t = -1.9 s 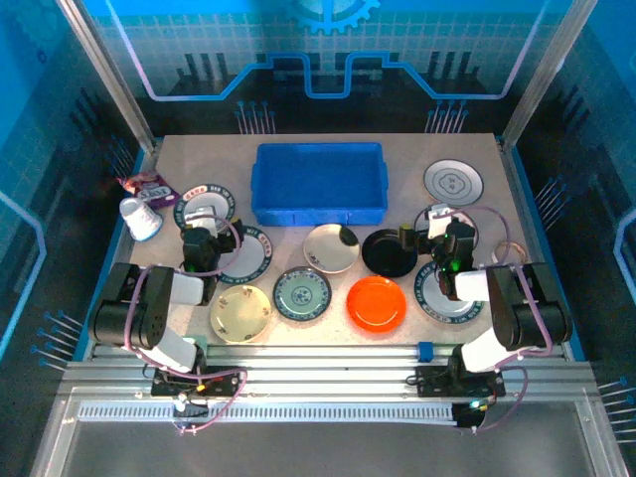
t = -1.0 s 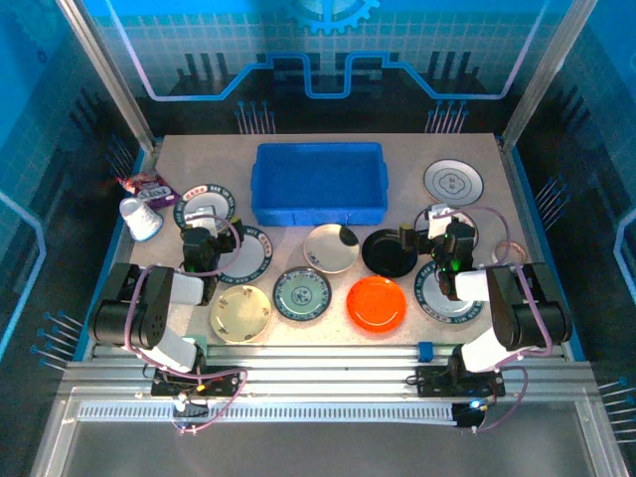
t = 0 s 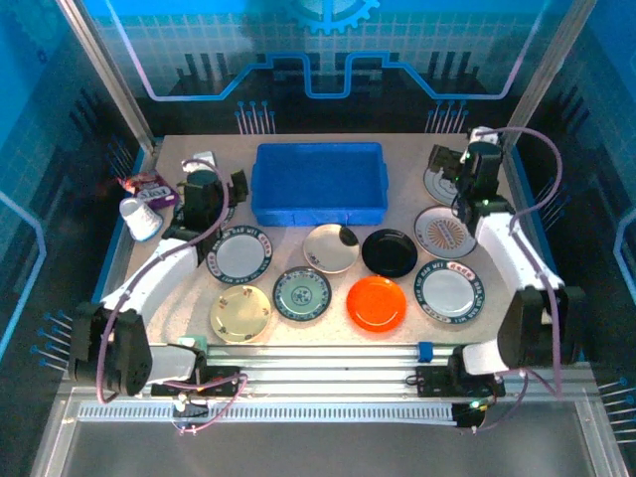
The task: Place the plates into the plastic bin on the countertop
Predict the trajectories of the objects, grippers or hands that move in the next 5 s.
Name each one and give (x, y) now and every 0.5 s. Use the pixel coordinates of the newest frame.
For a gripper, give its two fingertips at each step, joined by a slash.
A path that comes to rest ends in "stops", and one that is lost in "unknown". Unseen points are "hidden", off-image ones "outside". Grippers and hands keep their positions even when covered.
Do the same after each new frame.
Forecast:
white plate with grey emblem: (453, 183) (453, 183) (453, 183) (452, 181) (451, 178) (449, 176) (466, 149) (397, 121) (349, 145) (329, 162) (339, 167)
robot's left gripper: (198, 181)/(235, 174) (251, 172)/(279, 164) (261, 180)/(287, 171) (264, 180)/(289, 170) (268, 181)/(292, 170) (268, 179)/(292, 169) (268, 175)/(291, 165) (278, 165)/(298, 154) (295, 165)/(311, 154) (309, 158)/(310, 158) (318, 167)/(319, 167)
robot's right gripper: (442, 150)/(478, 159) (474, 173)/(490, 192) (471, 182)/(483, 198) (469, 195)/(477, 207) (466, 197)/(471, 204) (467, 192)/(468, 192) (485, 165)/(485, 166) (427, 134)/(427, 135) (368, 158)/(368, 159) (355, 157)/(362, 164) (414, 160)/(425, 174)

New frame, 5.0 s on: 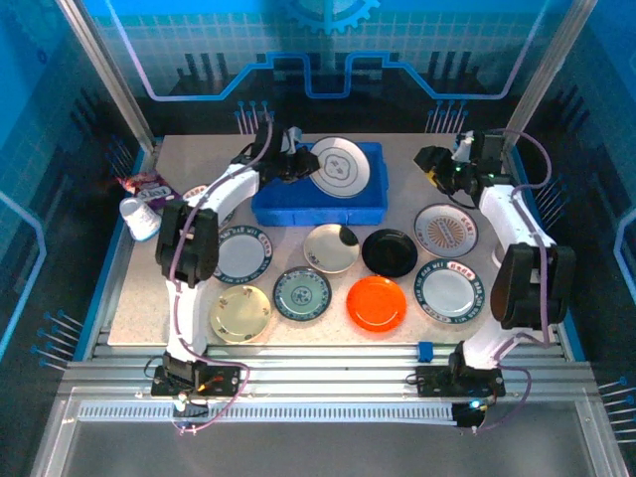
white plate with grey emblem: (339, 167) (341, 183) (344, 184) stops
orange plate: (377, 304) (377, 304) (377, 304) (377, 304) (377, 304) (377, 304) (377, 304) (377, 304) (377, 304) (370, 304) (367, 284)
robot's left gripper: (318, 167)/(319, 167) (322, 182)/(323, 181) (322, 183)/(330, 179) (315, 185)/(335, 176) (291, 156)/(322, 150) (312, 214)/(343, 217) (328, 268)/(356, 272) (334, 278)/(361, 281) (339, 280)/(364, 282) (340, 282)/(365, 284) (337, 270)/(361, 271)
robot's right gripper: (414, 160)/(425, 173) (416, 172)/(426, 186) (412, 174)/(422, 187) (402, 177)/(413, 189) (402, 188)/(417, 196) (402, 271)/(417, 276) (403, 317)/(416, 323) (398, 318)/(411, 326) (394, 314)/(403, 320) (394, 315)/(394, 315) (395, 294)/(395, 295)

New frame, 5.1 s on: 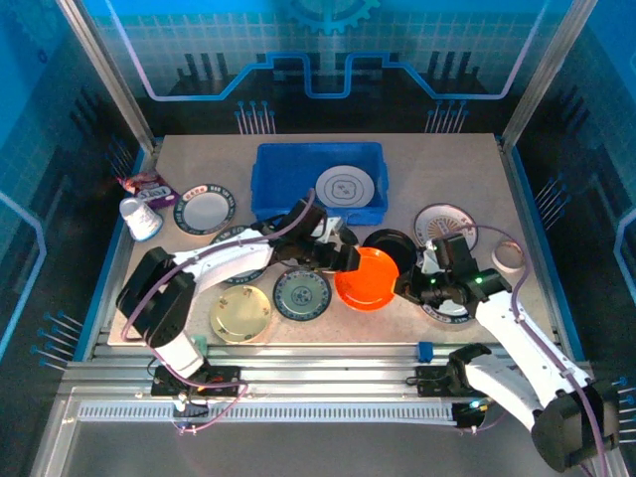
orange plate: (367, 279) (358, 261) (348, 253) (337, 192) (303, 167) (290, 183) (290, 188) stops
robot's left gripper: (333, 266)/(358, 267) (340, 257)/(340, 257) (331, 251)/(332, 251) (286, 228)/(308, 218) (274, 222)/(296, 210) (263, 222)/(286, 209) (262, 222)/(285, 209) (261, 224)/(285, 210) (250, 222)/(275, 208) (213, 228)/(235, 206) (188, 241)/(204, 214)
robot's right gripper: (394, 290)/(394, 290) (378, 259)/(388, 265) (371, 246)/(371, 247) (361, 189)/(362, 190) (320, 160)/(321, 160) (308, 178)/(308, 178) (307, 183)/(308, 184) (304, 180)/(314, 183) (309, 176)/(319, 179) (308, 167)/(321, 171) (308, 183)/(321, 188)

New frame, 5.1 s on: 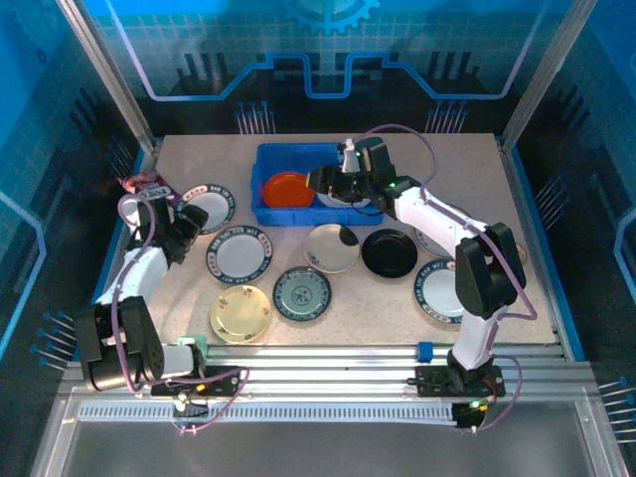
white plate with green lettered rim: (205, 210) (205, 210) (205, 210) (206, 209) (210, 204) (206, 187) (226, 132) (302, 164) (322, 179) (326, 176) (326, 172)
robot's left gripper: (185, 245)/(201, 218) (187, 242)/(195, 225) (194, 244)/(199, 230) (196, 238)/(199, 228) (198, 227)/(199, 224) (185, 210)/(185, 210) (200, 148)/(200, 148) (272, 174)/(273, 173) (291, 183)/(297, 179) (297, 180)/(297, 180) (299, 172)/(299, 172)
robot's right gripper: (308, 182)/(321, 187) (307, 180)/(319, 185) (308, 180)/(318, 185) (309, 182)/(318, 187) (309, 183)/(319, 188) (311, 184)/(320, 188) (317, 176)/(331, 180) (329, 174)/(342, 179) (339, 177)/(340, 178) (347, 172)/(352, 180) (418, 170)/(425, 181)

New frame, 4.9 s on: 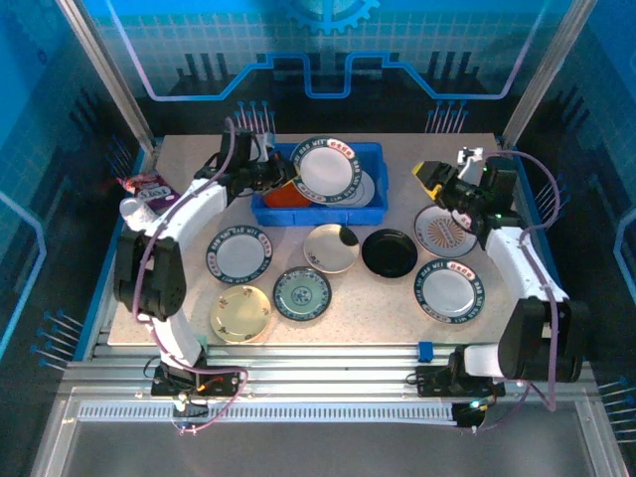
white plate with green lettered rim: (325, 171) (331, 176) (338, 181) (344, 183) stops
robot's left gripper: (298, 174)/(298, 174) (305, 173)/(306, 172) (317, 182)/(317, 182) (321, 182)/(321, 182) (314, 185)/(325, 180) (305, 186)/(331, 176) (288, 168)/(319, 159) (288, 164)/(322, 158) (286, 221)/(317, 217) (339, 241)/(366, 242) (358, 259)/(375, 258)
robot's right gripper: (414, 170)/(421, 181) (420, 176)/(428, 188) (420, 181)/(428, 193) (419, 183)/(427, 195) (417, 185)/(425, 197) (408, 194)/(419, 204) (404, 200)/(416, 208) (391, 211)/(405, 217) (393, 251)/(406, 256) (419, 253)/(430, 261) (420, 248)/(429, 256)

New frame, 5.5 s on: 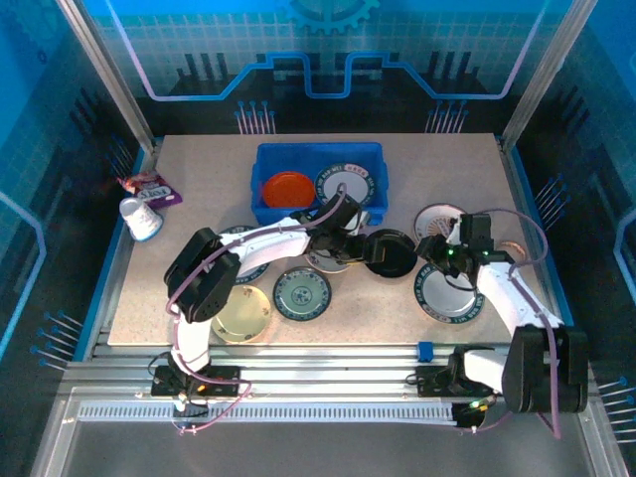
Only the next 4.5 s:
black plate: (390, 253) (390, 253) (390, 253) (390, 253) (389, 253) (381, 247) (383, 240) (370, 237) (359, 230) (353, 225)
robot's left gripper: (362, 261)/(380, 259) (364, 258)/(383, 257) (365, 255)/(383, 254) (364, 254)/(382, 252) (362, 252)/(379, 249) (360, 250)/(378, 246) (346, 246)/(363, 240) (336, 235)/(350, 227) (340, 227)/(340, 227) (307, 221)/(325, 207)
robot's right gripper: (419, 249)/(428, 256) (414, 237)/(422, 242) (411, 246)/(420, 249) (412, 250)/(421, 253) (406, 251)/(415, 254) (406, 248)/(406, 249) (410, 239)/(410, 239) (398, 238)/(398, 238) (380, 227)/(387, 232) (362, 199)/(363, 200)

